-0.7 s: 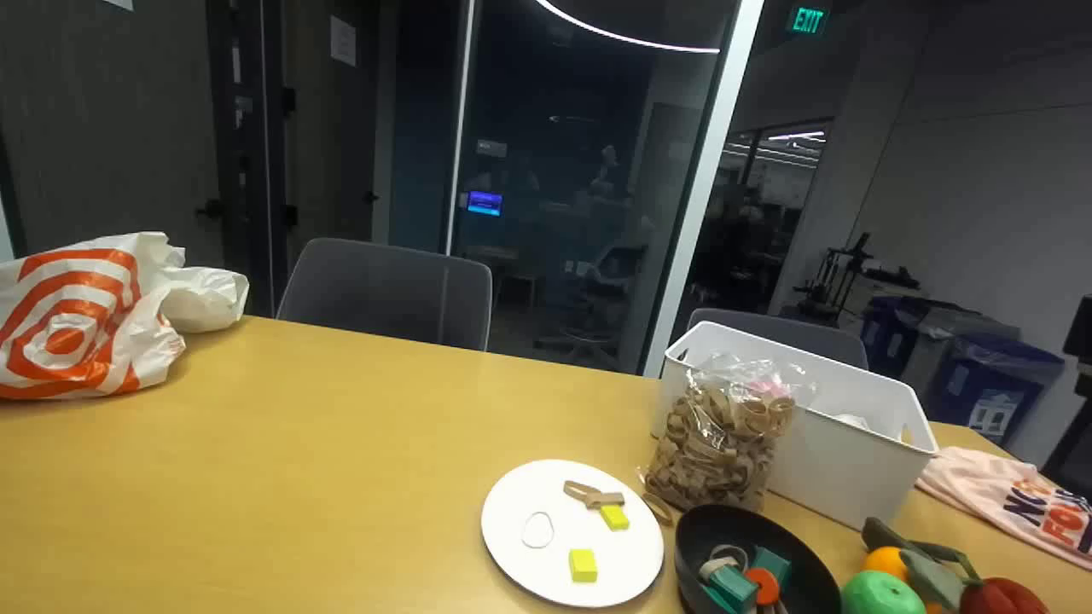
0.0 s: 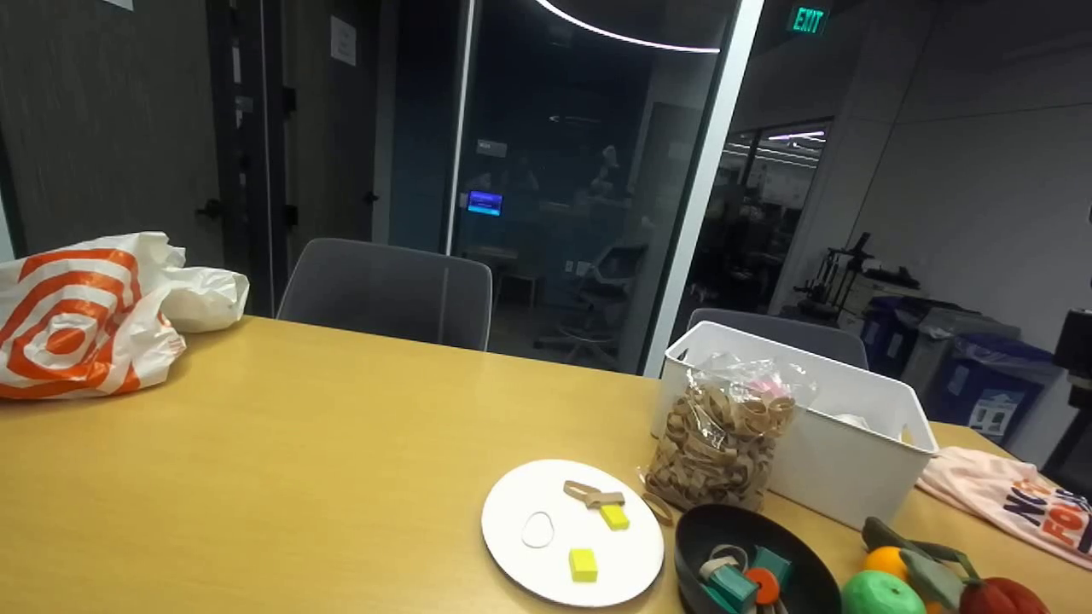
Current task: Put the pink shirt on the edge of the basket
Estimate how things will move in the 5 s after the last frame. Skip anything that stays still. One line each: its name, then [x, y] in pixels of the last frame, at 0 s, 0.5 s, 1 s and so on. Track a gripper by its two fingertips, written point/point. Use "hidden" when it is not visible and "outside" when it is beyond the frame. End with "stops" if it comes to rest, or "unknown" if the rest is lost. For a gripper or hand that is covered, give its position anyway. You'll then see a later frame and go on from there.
pink printed shirt: [1029, 507] [1029, 507] [1029, 507] [1029, 507] [1028, 507] [1026, 508] [1027, 509] [1035, 512] [1066, 512] [1084, 501] [1068, 473]
gripper: outside/[1083, 408] outside/[1062, 461] outside/[1036, 495] [1051, 516]/[985, 502] [1043, 521]/[978, 511] [1027, 530]/[986, 522] [1017, 529]/[1004, 527] [1043, 515]/[1029, 512] outside outside outside

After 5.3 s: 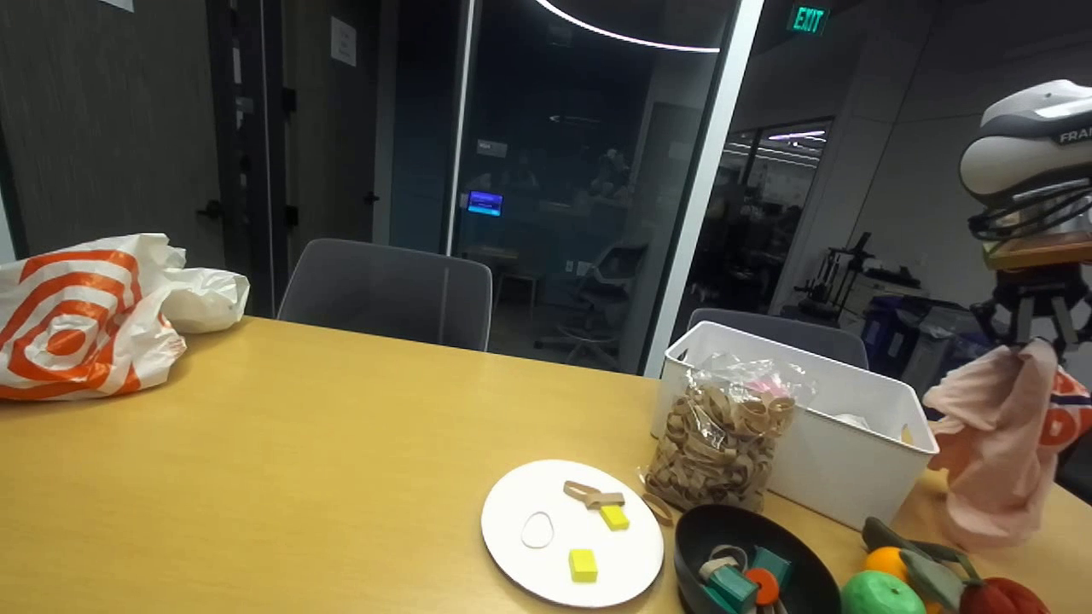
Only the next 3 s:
pink printed shirt: [1008, 435] [932, 414] [921, 442] stops
gripper: [1052, 370]/[1036, 370] [942, 345]/[929, 343] [925, 372]/[893, 365] [959, 381]/[891, 364] [1052, 383]/[968, 370] outside/[1049, 343] outside/[1088, 324]

